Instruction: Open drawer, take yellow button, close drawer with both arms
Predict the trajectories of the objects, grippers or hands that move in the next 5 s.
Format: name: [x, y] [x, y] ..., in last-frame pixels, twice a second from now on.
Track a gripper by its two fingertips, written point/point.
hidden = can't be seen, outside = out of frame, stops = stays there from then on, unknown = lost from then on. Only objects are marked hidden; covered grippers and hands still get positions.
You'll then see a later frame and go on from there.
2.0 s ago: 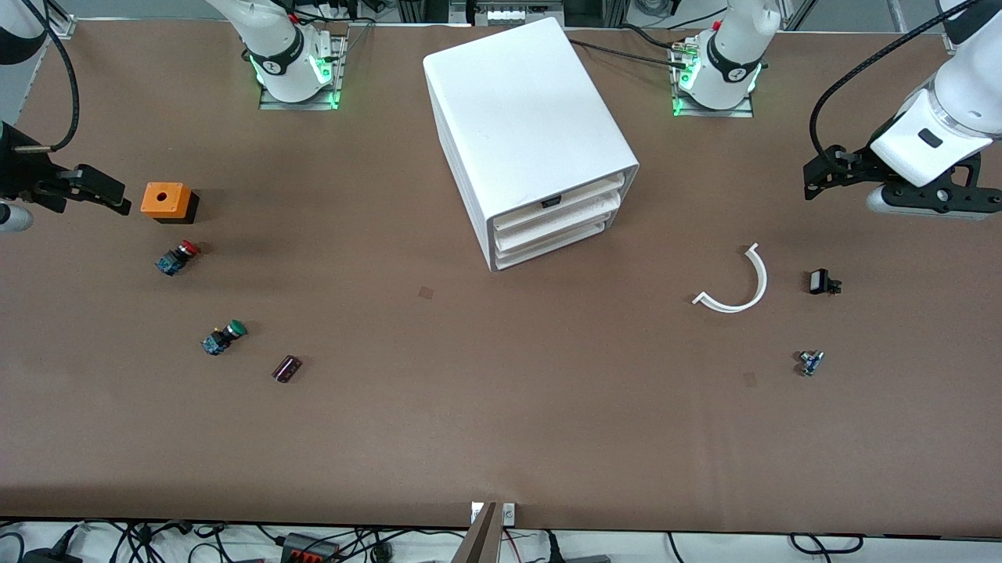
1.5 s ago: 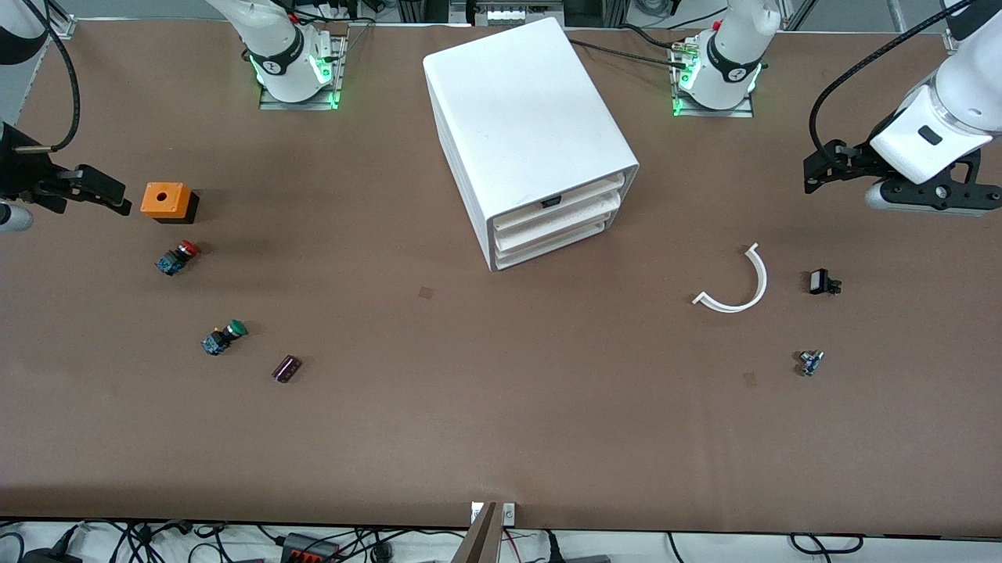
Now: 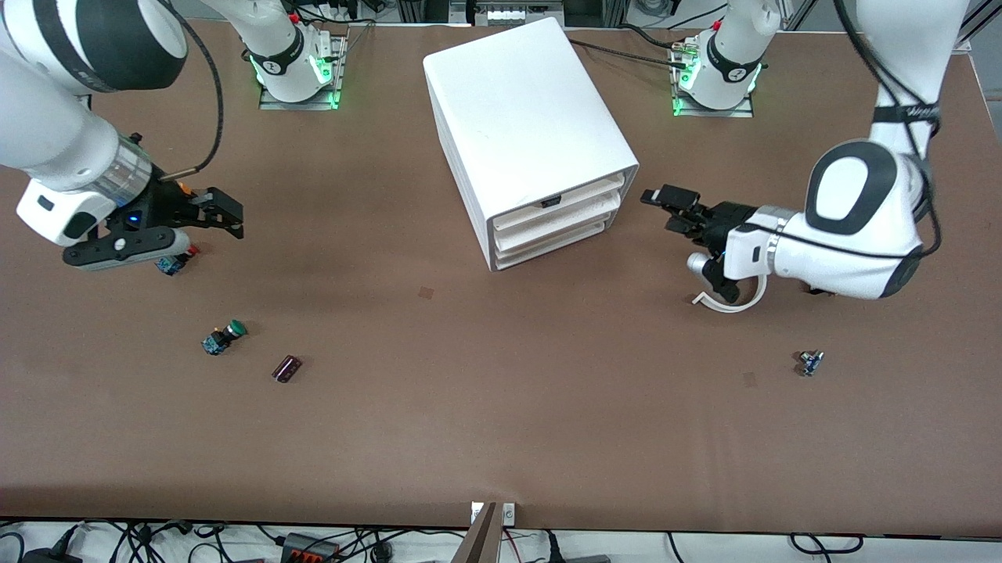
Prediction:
white drawer: [537, 155] [537, 155] [537, 155] [537, 155] [544, 168] [552, 187] [563, 209] [568, 219] stops
yellow push button: hidden hidden hidden hidden [554, 206] [560, 220] [569, 244] [576, 254] stops
robot's left gripper: [644, 196]/[667, 222] [615, 203]/[621, 229] [602, 196]/[603, 213] [590, 186]/[590, 199] [587, 191]/[587, 195] [602, 237]/[602, 241] [608, 249]/[608, 253] [616, 257]/[616, 263] [640, 265]/[644, 286] [684, 259]/[703, 287] [739, 257]/[778, 284]
robot's right gripper: [180, 246]/[238, 235] [265, 261]/[321, 242] [357, 272]/[413, 252] [448, 272]/[503, 254] [482, 265]/[534, 244] [490, 264]/[542, 244] [497, 268]/[550, 247] [508, 267]/[559, 246] [514, 268]/[565, 247] [537, 264]/[586, 241] [550, 268]/[595, 246]

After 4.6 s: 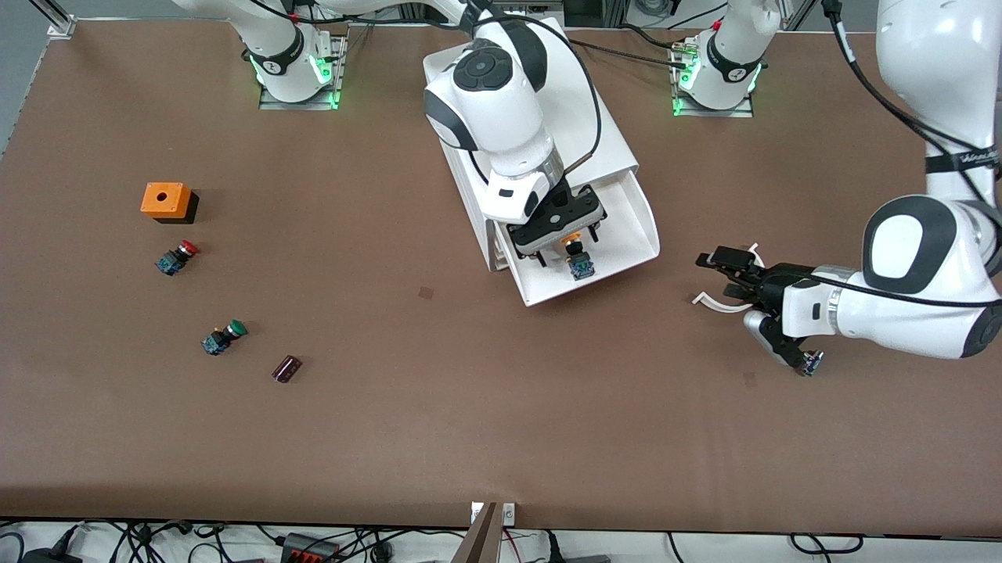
yellow push button: [578, 257] [578, 257] [578, 257] [578, 257] [578, 257] [578, 256] [581, 252] [505, 274] [426, 295] [346, 316] [321, 318]
robot's left gripper: [698, 260]/[722, 288] [751, 258]/[794, 285] [782, 273]/[837, 300] [785, 290]/[844, 306] [782, 291]/[840, 305] [782, 291]/[840, 305] [765, 292]/[822, 300] [732, 303]/[785, 301] [634, 322]/[682, 308] [594, 322]/[637, 305] [579, 294]/[621, 275]
robot's right gripper: [544, 264]/[592, 241] [551, 270]/[595, 249] [557, 273]/[592, 256] [561, 271]/[594, 256] [564, 274]/[596, 259] [573, 274]/[593, 264] [574, 267]/[595, 257] [497, 285]/[521, 279] [358, 328]/[382, 325] [302, 335]/[322, 332] [311, 329]/[330, 327]

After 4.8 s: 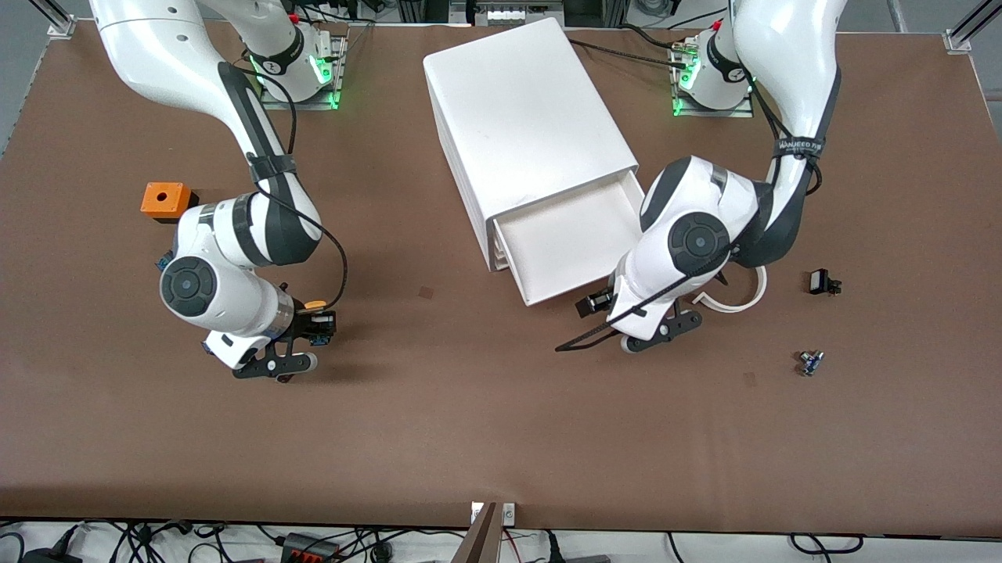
white drawer: [570, 222] [563, 206] [546, 173] [537, 155] stops
yellow push button: [316, 322] [327, 313] [335, 303] stops
robot's left gripper: [588, 309]/[631, 291] [576, 279]/[618, 261] [557, 245]/[599, 229] [548, 224]/[591, 209] [549, 220]/[591, 205] [597, 260]/[641, 244] [678, 276]/[731, 266] [774, 272]/[832, 274] [842, 224]/[902, 238] [829, 221]/[893, 234] [830, 211]/[893, 224]
robot's right gripper: [308, 334]/[328, 332] [318, 324]/[336, 321] [319, 316]/[342, 313] [275, 306]/[320, 300] [219, 299]/[269, 296] [143, 294]/[199, 296] [34, 258]/[92, 266] [15, 245]/[77, 252] [31, 230]/[92, 236] [47, 224]/[106, 230] [47, 224]/[106, 230]

